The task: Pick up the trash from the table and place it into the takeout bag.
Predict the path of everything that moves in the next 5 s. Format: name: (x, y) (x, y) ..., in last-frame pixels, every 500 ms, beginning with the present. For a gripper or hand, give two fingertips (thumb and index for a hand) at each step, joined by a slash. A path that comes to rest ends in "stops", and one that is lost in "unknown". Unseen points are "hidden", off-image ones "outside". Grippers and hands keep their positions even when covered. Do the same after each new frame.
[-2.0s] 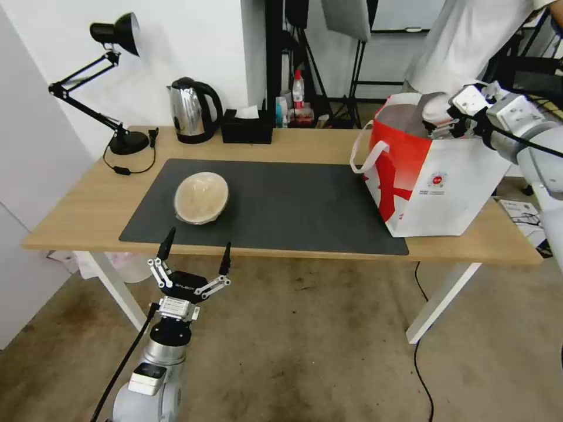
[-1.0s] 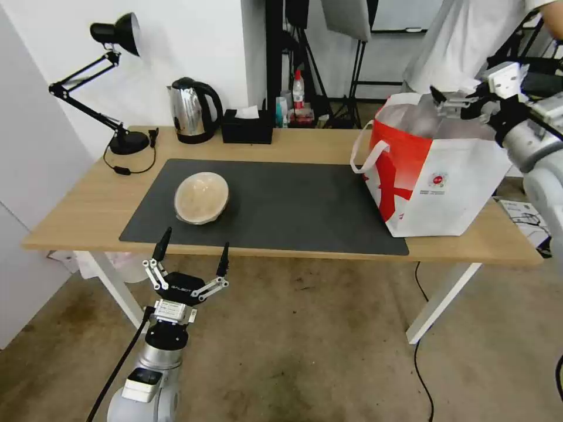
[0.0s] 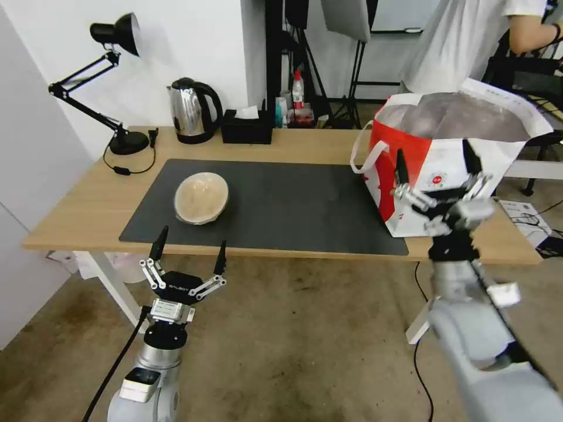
robot's left gripper: (169, 228)/(223, 242) (165, 228)/(220, 241) (165, 228)/(220, 241) (165, 228)/(220, 241) (165, 228)/(220, 241) (165, 228)/(220, 241) (168, 220)/(222, 234) (179, 208)/(227, 223) (186, 202)/(229, 220) (194, 195)/(231, 217) (191, 196)/(224, 219)
robot's right gripper: (464, 137)/(401, 147) (433, 186)/(375, 195) (415, 241)/(363, 246) (416, 242)/(364, 246) (421, 230)/(366, 236) stops

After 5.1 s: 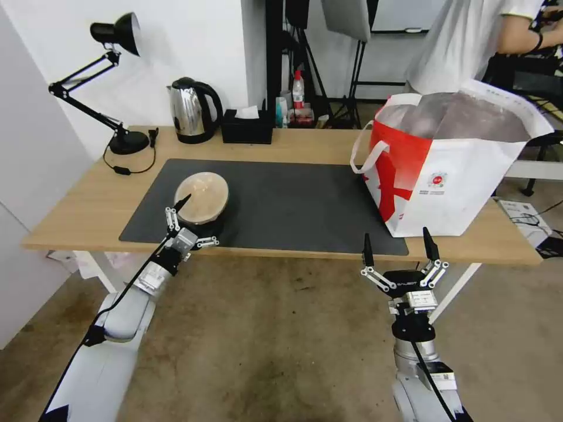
beige paper bowl: (201, 198) (201, 198) (197, 196) (193, 195) (189, 193) (186, 191) (185, 178) (189, 151) (206, 121) (245, 94) (313, 76)
robot's left gripper: (191, 196)/(224, 219) (191, 196)/(223, 218) (192, 195)/(222, 217) (191, 196)/(219, 218) (198, 199)/(211, 209) (202, 201)/(203, 201) (198, 192)/(198, 192) (200, 164)/(201, 164) (215, 132)/(215, 132) (247, 110)/(247, 111) (312, 90)/(312, 91)

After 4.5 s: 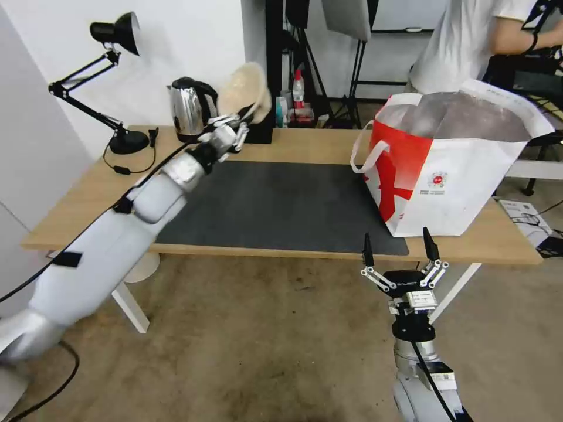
beige paper bowl: (245, 94) (313, 76) (382, 57) (402, 67) (411, 83) (419, 99) hidden hidden hidden hidden hidden
robot's left gripper: (247, 110)/(247, 111) (312, 90)/(312, 91) (389, 69)/(389, 69) (440, 89)/(440, 89) (432, 110)/(432, 111) (429, 110)/(429, 111) (428, 92)/(437, 116) (428, 61)/(447, 107) outside/(370, 24) (187, 62)/(237, 81) (132, 131)/(187, 146)

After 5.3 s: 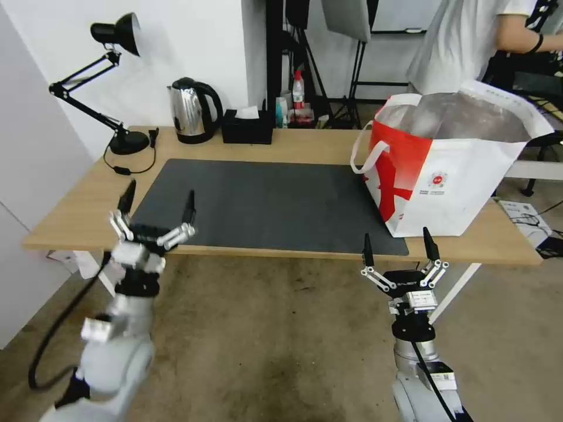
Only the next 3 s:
person's hand: outside outside outside outside (530, 86)/(522, 93) (513, 81)/(510, 91) outside
robot's left gripper: (135, 175)/(190, 186) (145, 215)/(202, 225) (148, 219)/(208, 228) (153, 221)/(212, 230) stops

